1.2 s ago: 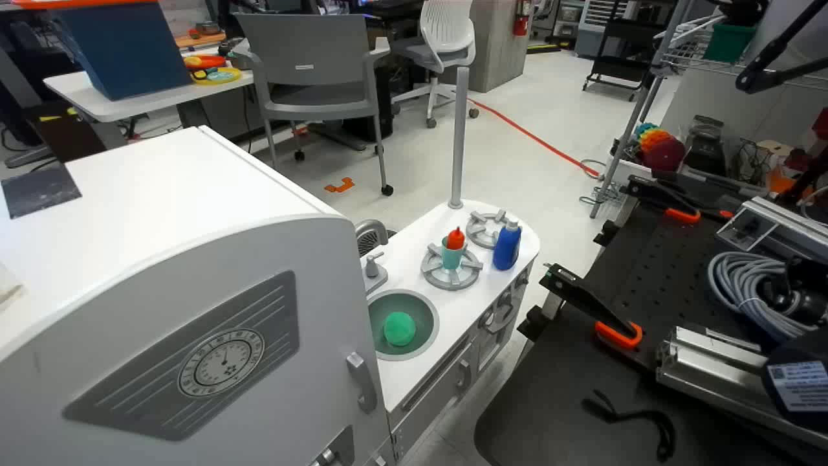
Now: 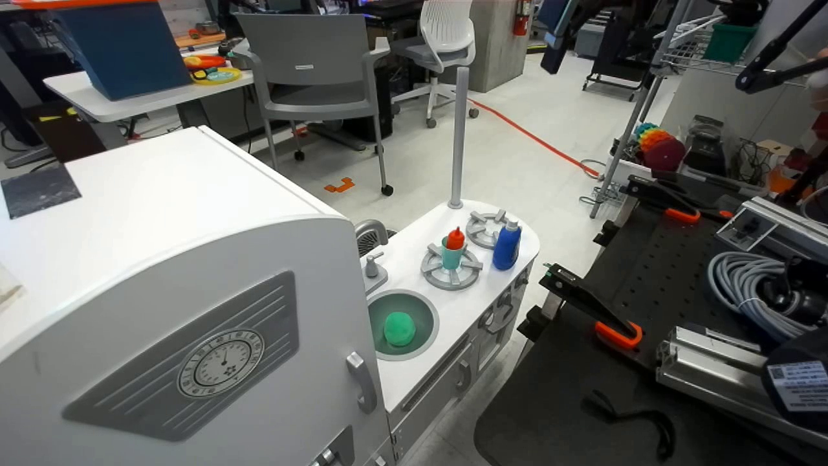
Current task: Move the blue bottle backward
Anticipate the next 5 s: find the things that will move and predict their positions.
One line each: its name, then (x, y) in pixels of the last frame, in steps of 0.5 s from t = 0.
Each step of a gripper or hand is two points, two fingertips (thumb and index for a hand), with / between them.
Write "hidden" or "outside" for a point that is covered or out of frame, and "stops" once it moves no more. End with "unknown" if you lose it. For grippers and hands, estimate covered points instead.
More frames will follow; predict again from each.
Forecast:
blue bottle: (507, 246) (507, 246) (507, 246) (507, 246) (507, 246) (507, 246) (507, 246) (504, 242) (493, 226) (474, 183) (462, 193)
human hand: (823, 75)/(809, 84) (807, 100)/(781, 115) (810, 128)/(788, 144) (812, 141)/(794, 157) (812, 148)/(794, 164) (811, 155)/(793, 170) (811, 154)/(793, 170) (806, 134)/(786, 150) (788, 101)/(764, 116) (742, 152)/(722, 166) (738, 160)/(720, 171)
gripper: (602, 62)/(550, 71) (577, 121)/(532, 129) (532, 169)/(492, 179) (530, 210)/(493, 226) (560, 196)/(529, 222) (537, 197)/(507, 220) (529, 213)/(502, 235) (511, 221)/(499, 230) (496, 201)/(486, 206) (481, 160)/(470, 163) (463, 173)/(453, 175)

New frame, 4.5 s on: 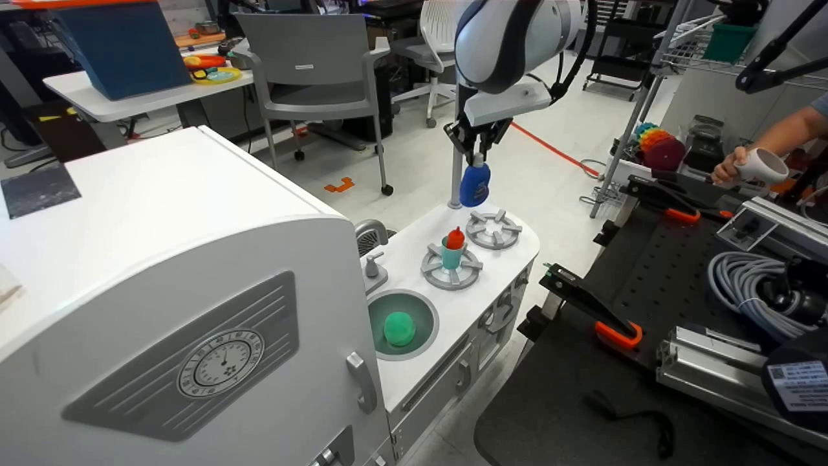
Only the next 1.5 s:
blue bottle: (475, 183) (463, 193) (451, 203) (442, 210)
human hand: (743, 151)/(722, 166) (739, 159)/(720, 171) (735, 167)/(718, 176) (732, 172)/(717, 180)
gripper: (482, 160)/(471, 163) (465, 172)/(454, 174) (450, 183)/(440, 185) (447, 192)/(436, 194)

